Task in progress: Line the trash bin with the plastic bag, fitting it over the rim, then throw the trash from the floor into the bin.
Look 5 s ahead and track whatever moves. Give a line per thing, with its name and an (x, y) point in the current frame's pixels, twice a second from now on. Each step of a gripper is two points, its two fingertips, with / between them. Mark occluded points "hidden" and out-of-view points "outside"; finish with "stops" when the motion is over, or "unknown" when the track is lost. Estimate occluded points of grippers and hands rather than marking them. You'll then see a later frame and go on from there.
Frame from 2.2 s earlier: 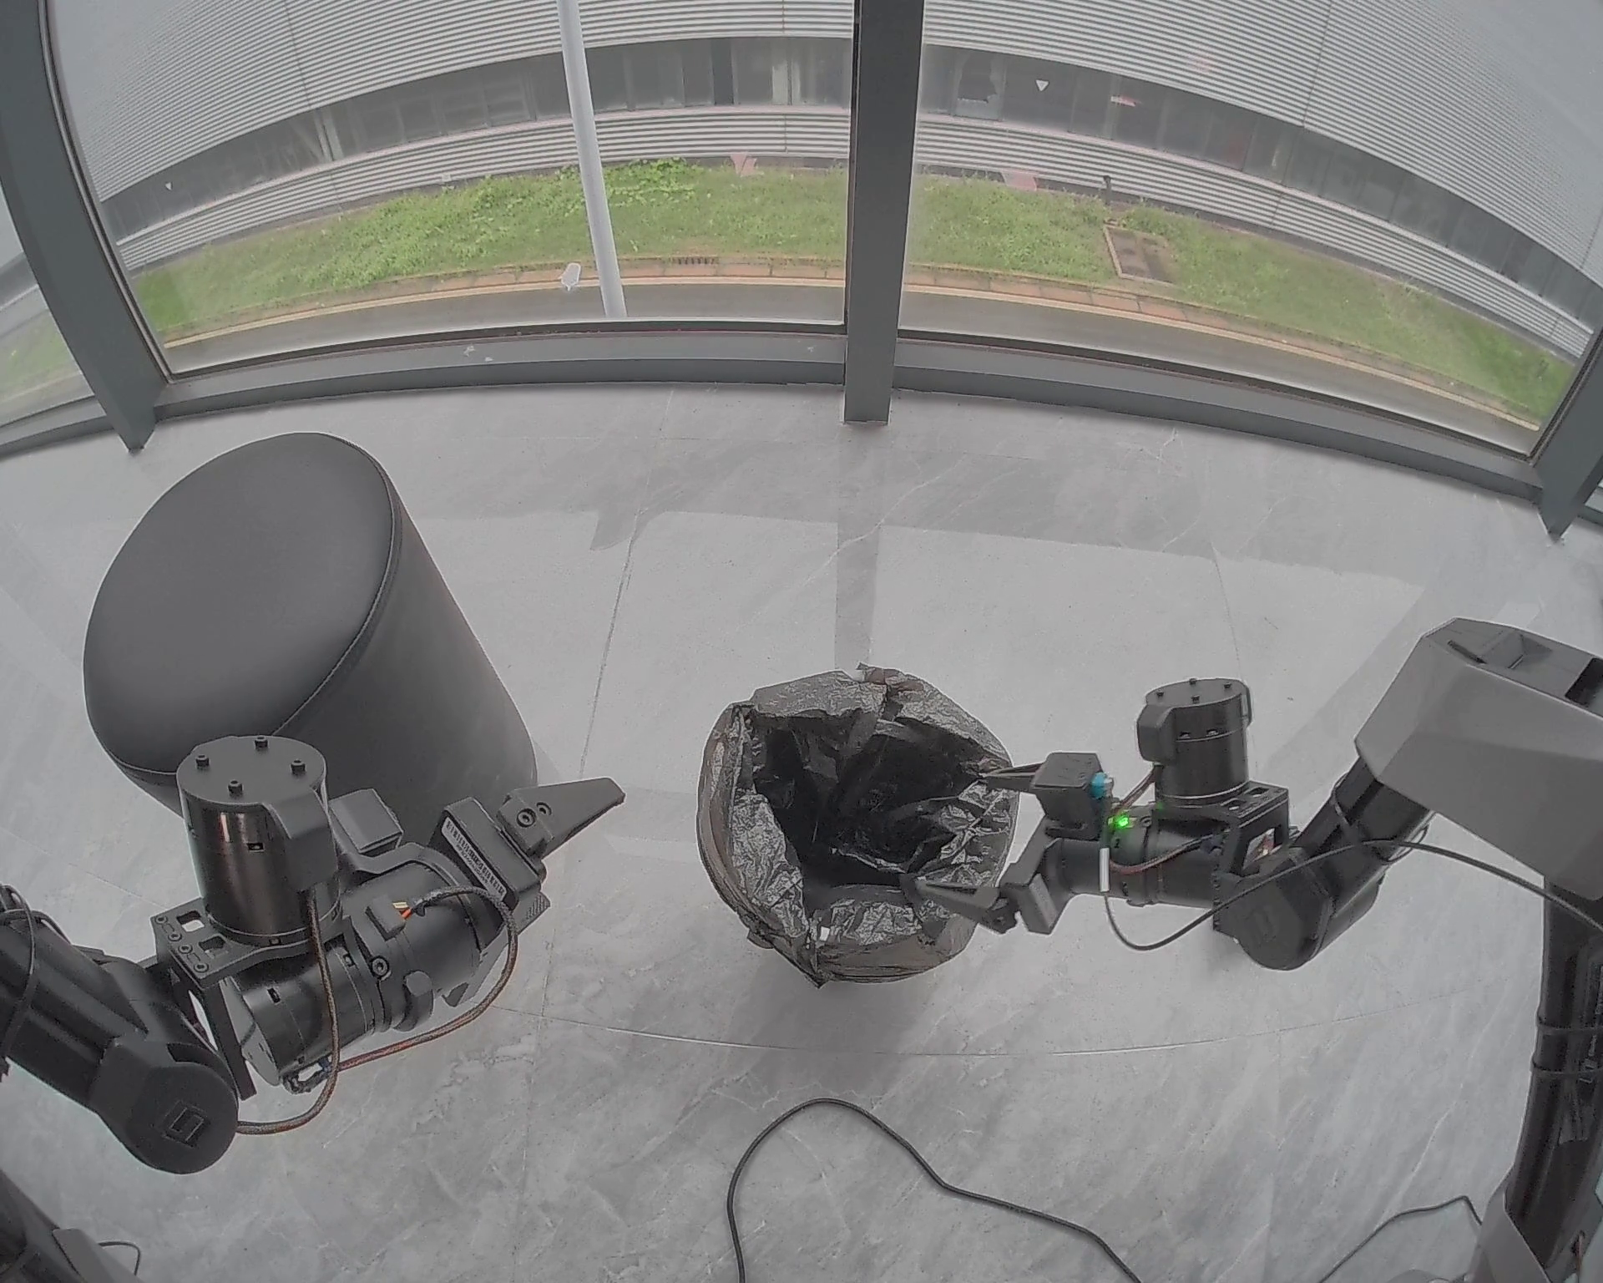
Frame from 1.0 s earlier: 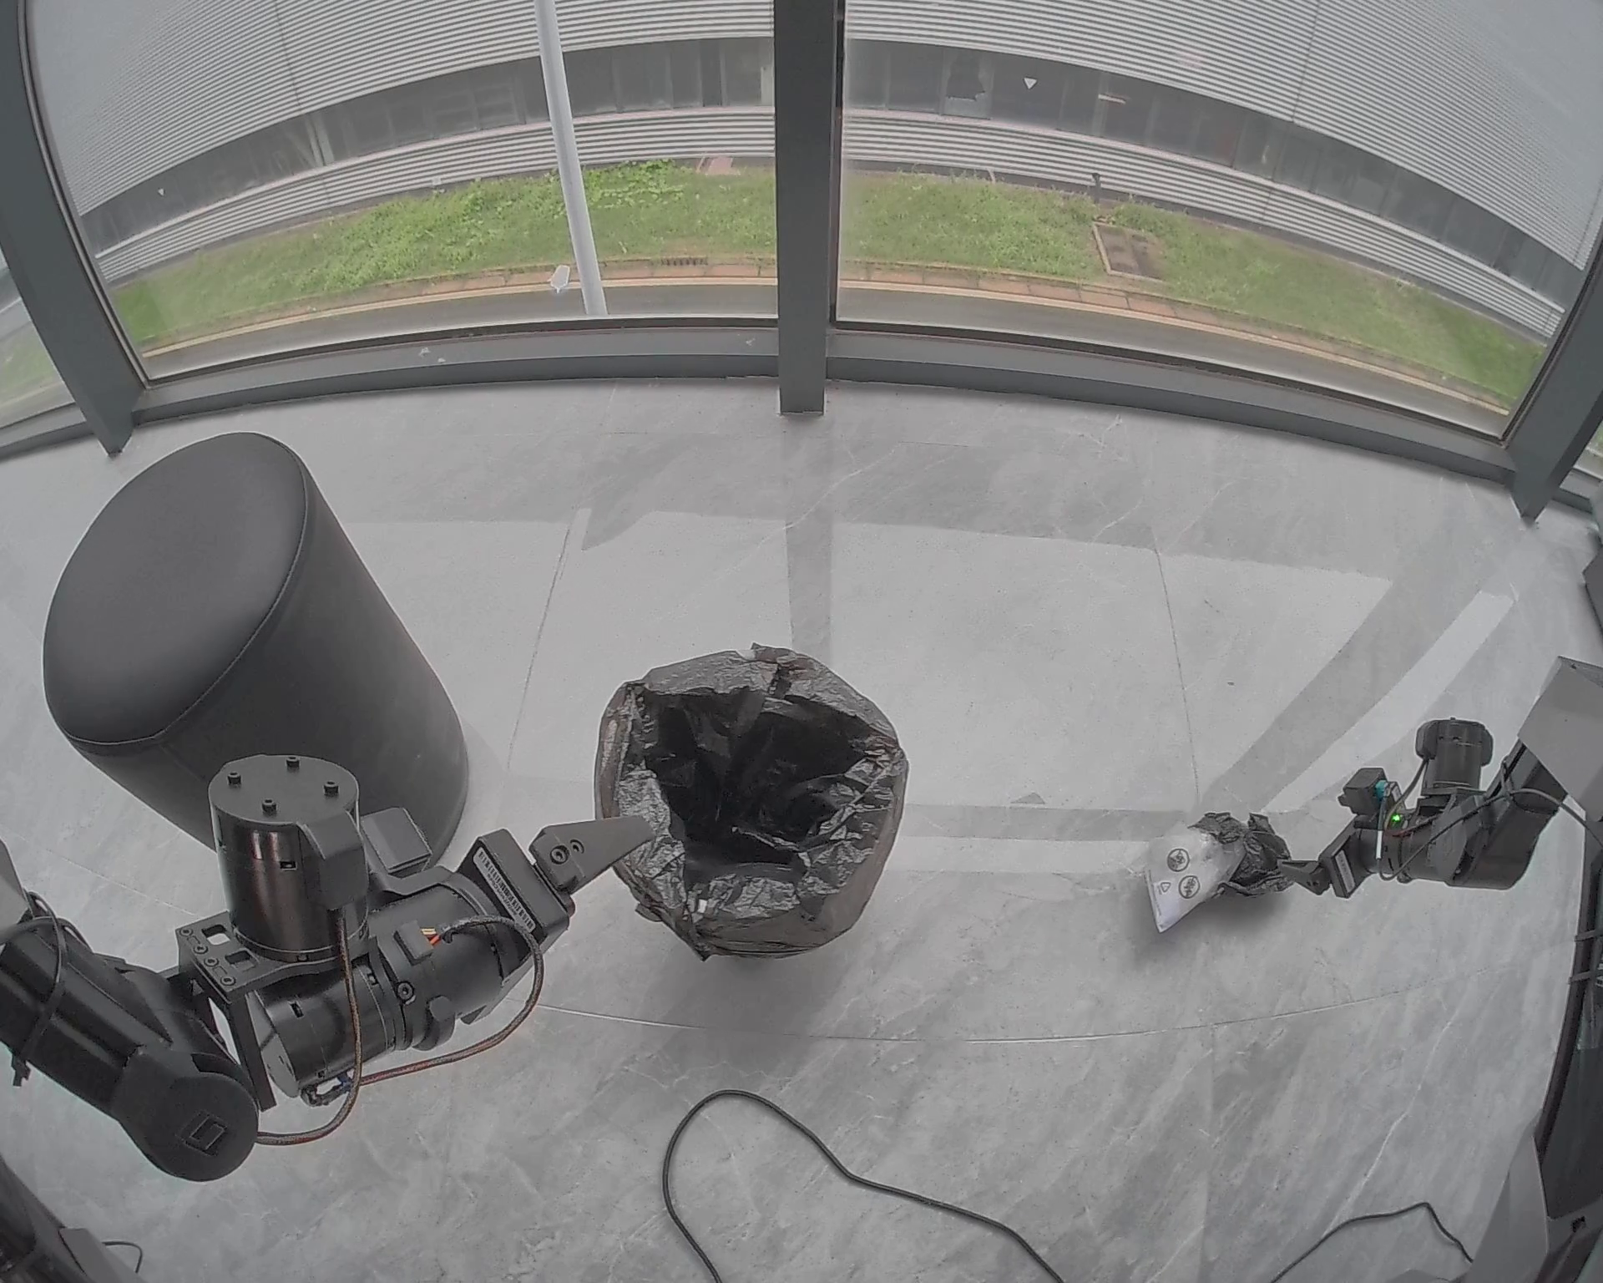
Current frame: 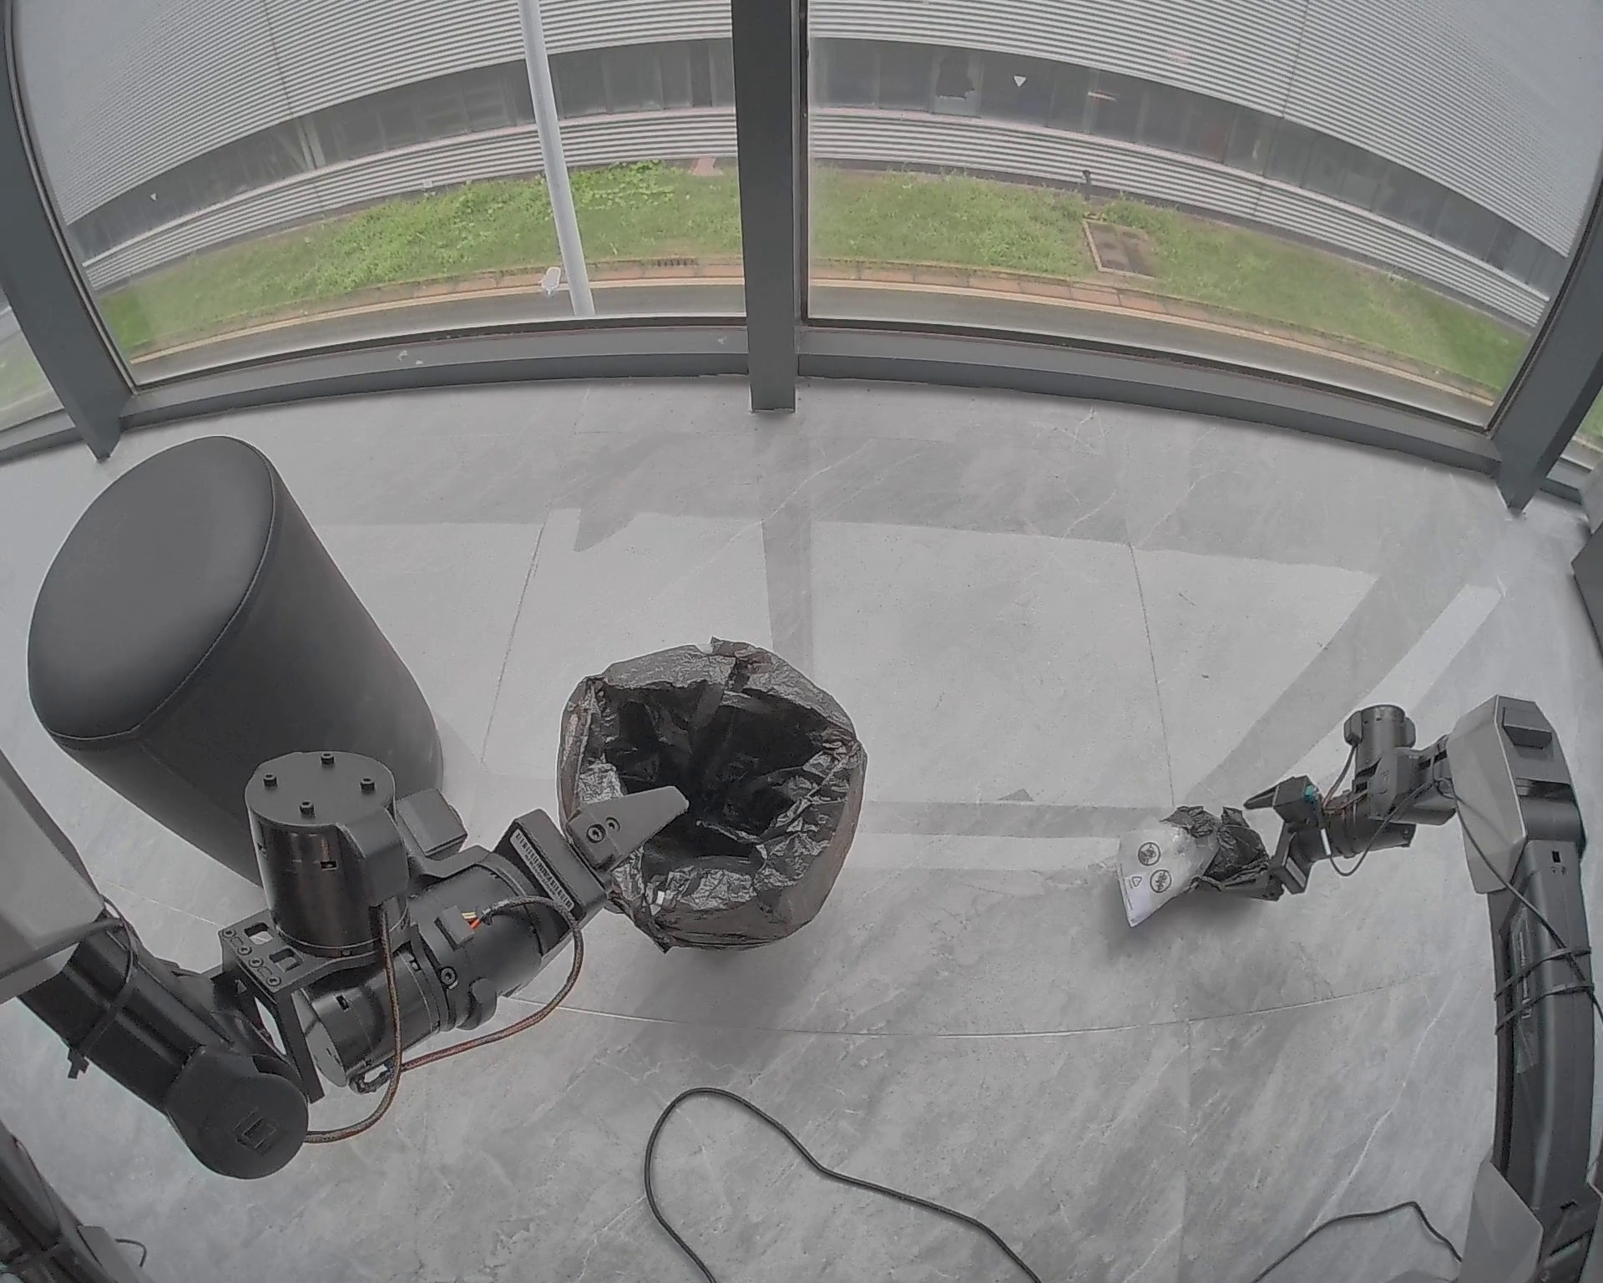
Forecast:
crumpled white and black plastic mailer: (1185, 862) (1180, 898) (1173, 900) (1178, 889) (1182, 885) (1182, 895) (1181, 937) (1182, 906) (1207, 699) (1078, 603) (920, 684)
robot's left gripper: (602, 887)/(681, 800) (619, 870)/(703, 793) (636, 879)/(722, 807) (654, 883)/(747, 819) (648, 881)/(745, 818) (634, 868)/(731, 801) (627, 856)/(723, 788) (628, 847)/(724, 778) (614, 790)/(703, 714) (575, 720)/(677, 665) (573, 725)/(682, 710)
robot's right gripper: (1230, 879)/(1253, 803) (1197, 988)/(1223, 922) (1202, 956)/(1204, 954) (1257, 830)/(1259, 828) (1245, 818)/(1285, 782) (1167, 865)/(1207, 819) (1180, 936)/(1213, 878) (1176, 929)/(1181, 922) (1221, 710)/(1225, 705) (1095, 514)/(1101, 508) (901, 655)/(905, 647)

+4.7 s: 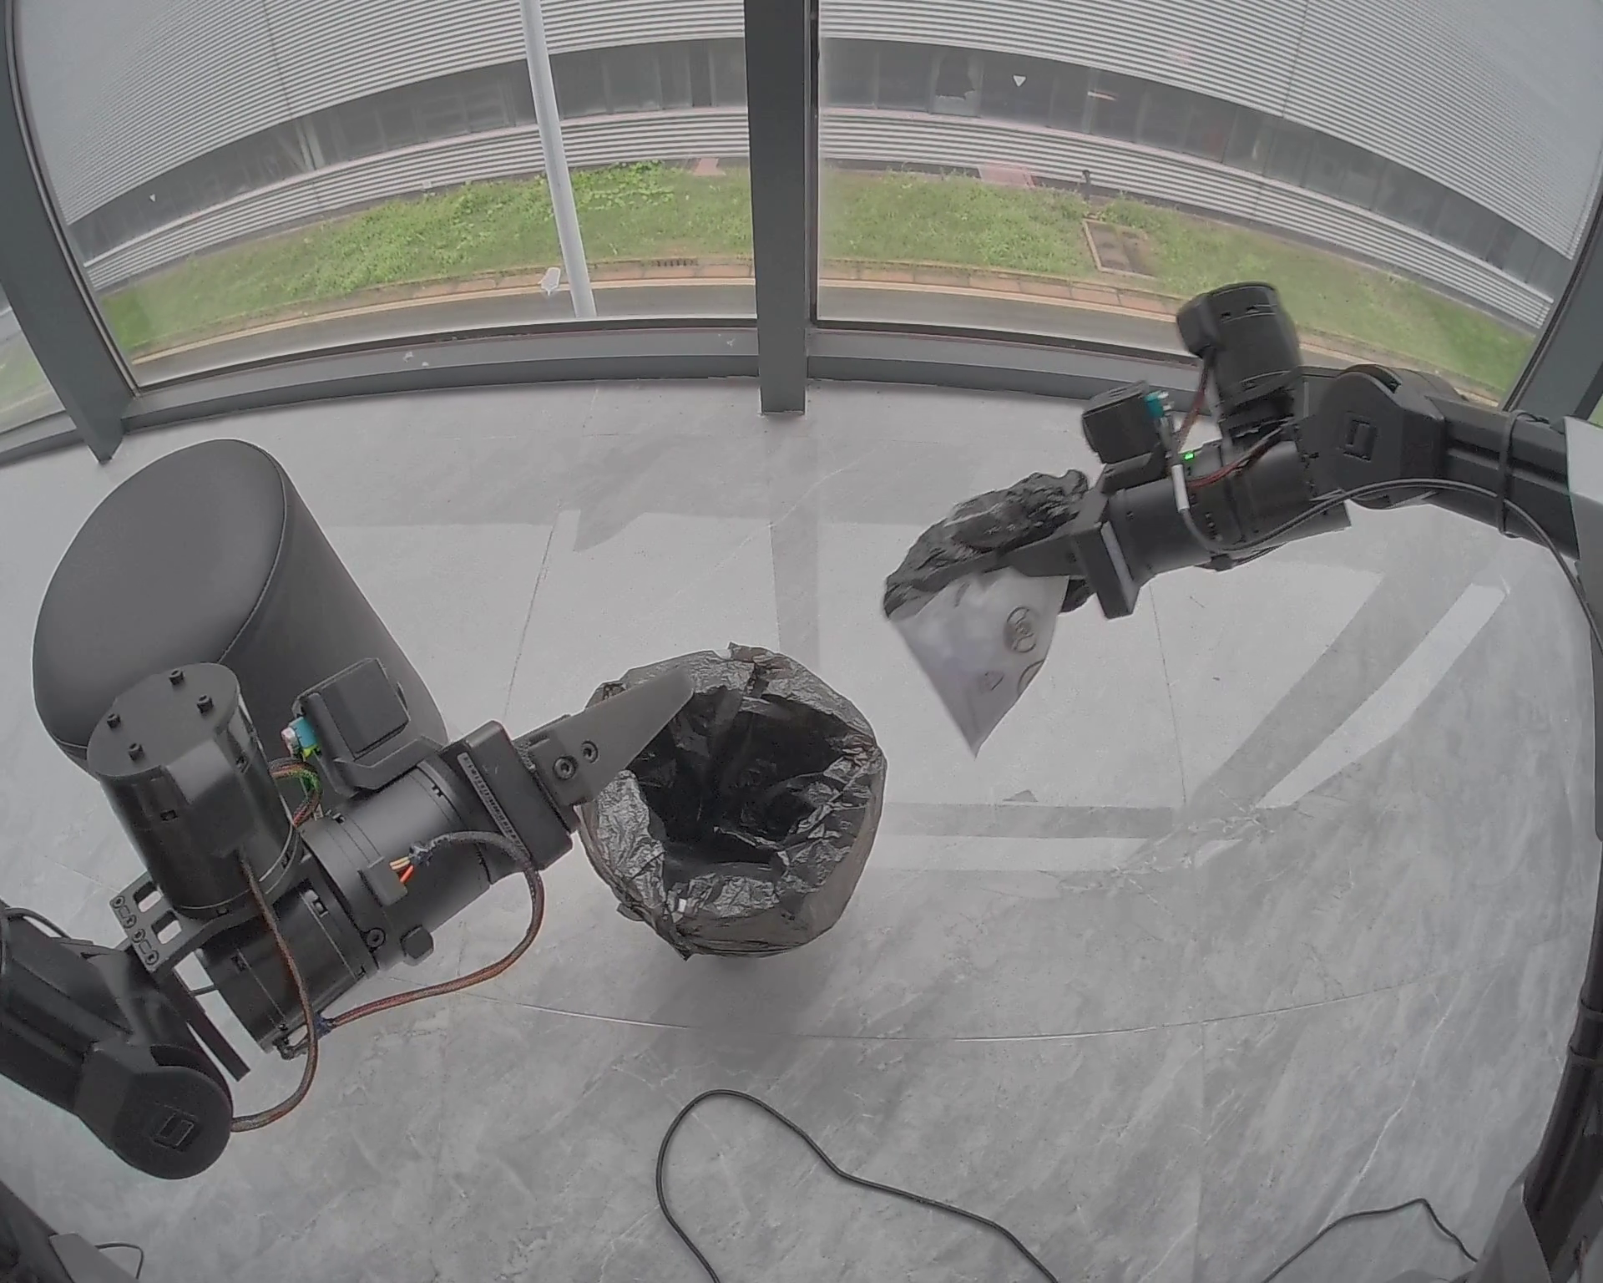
crumpled white and black plastic mailer: (984, 594) (877, 744) (859, 869) (854, 935) (806, 907) stops
robot's left gripper: (576, 724)/(680, 679) (570, 779)/(683, 788) (525, 632)/(628, 622) (462, 543)/(559, 508) (438, 596)/(528, 576) (378, 620)/(452, 604) (213, 701)/(254, 713) (74, 859)/(105, 916) (45, 955)/(96, 998) (53, 1042)/(114, 1043) (55, 1105)/(155, 1117)
robot's right gripper: (991, 559)/(996, 552) (876, 700)/(880, 690) (850, 834)/(853, 824) (844, 914)/(849, 884) (798, 878)/(826, 772) (826, 860)/(856, 754) (1128, 846)/(1183, 741) outside outside (1567, 990)/outside (1536, 1035)/outside

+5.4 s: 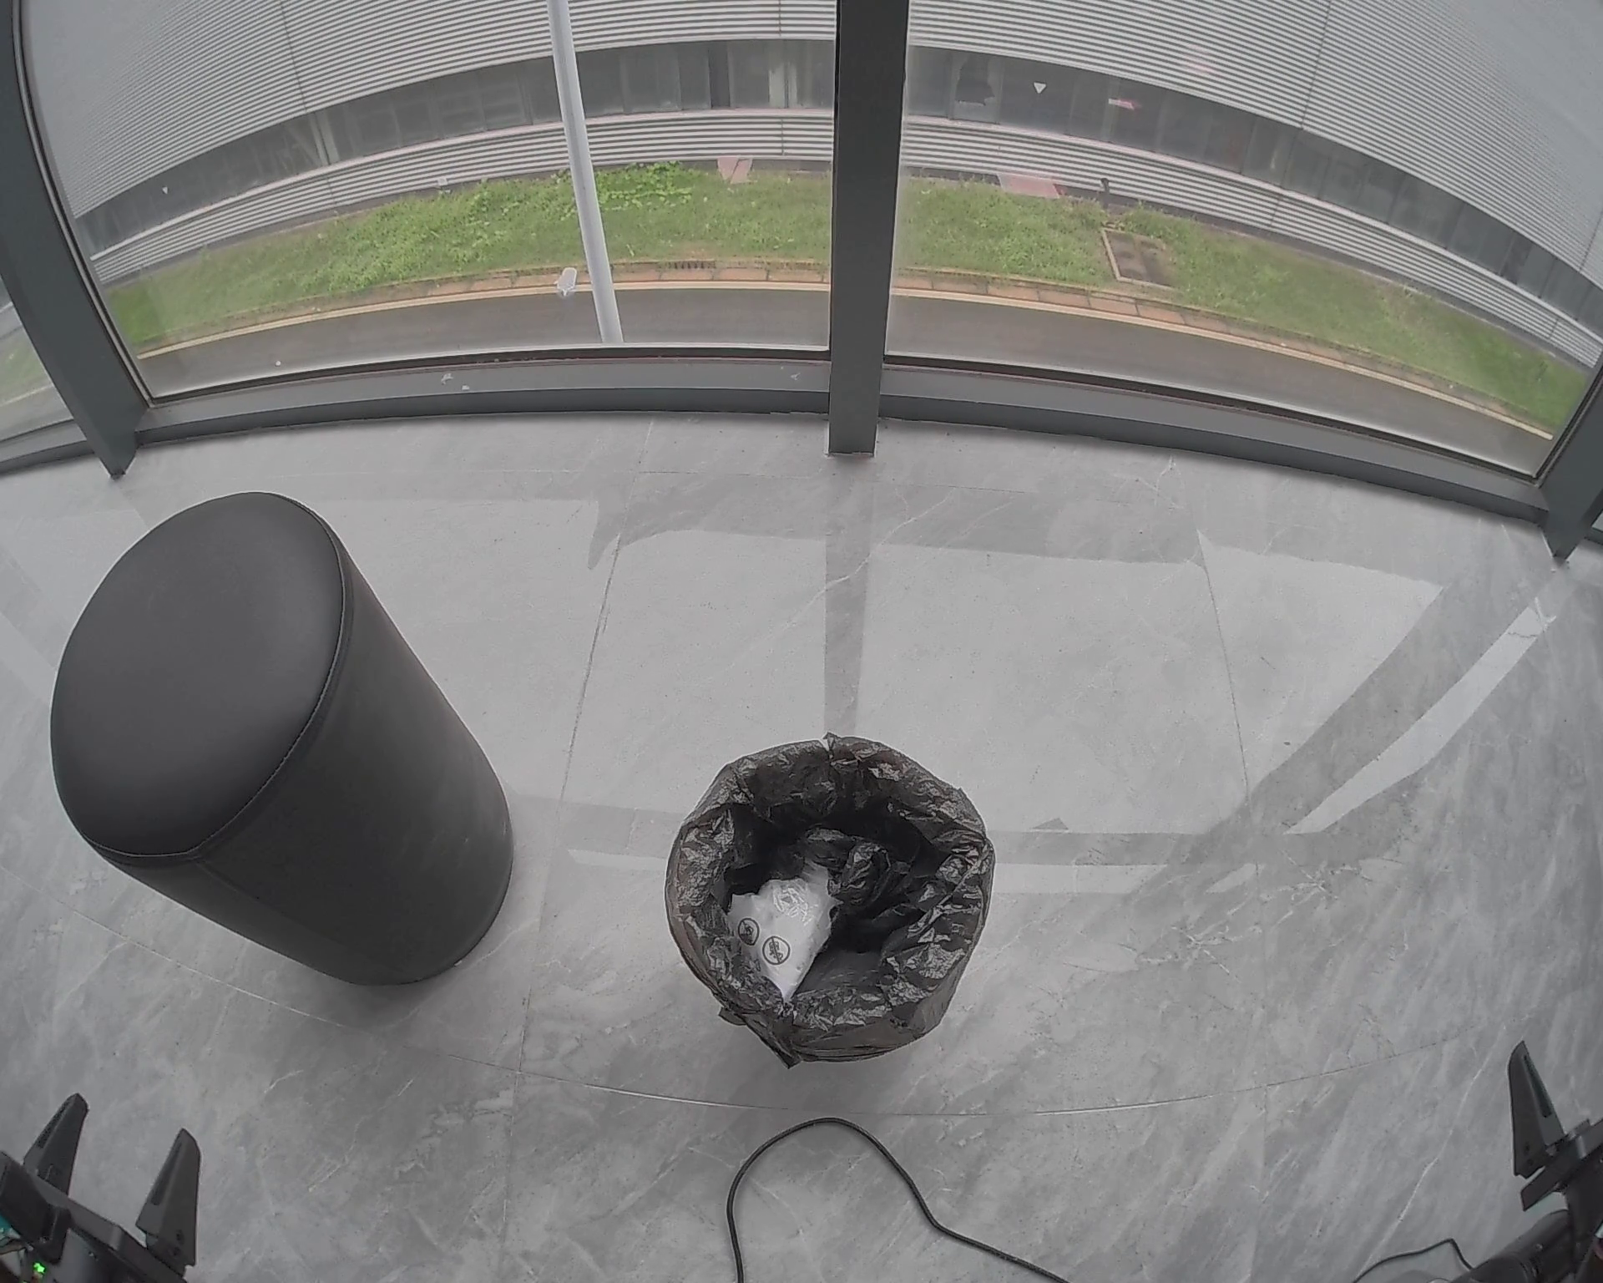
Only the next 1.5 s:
robot's left gripper: (87, 1101)/(190, 1139) (28, 1105)/(105, 1090) (13, 1089)/(103, 1092) (65, 1086)/(178, 1140)

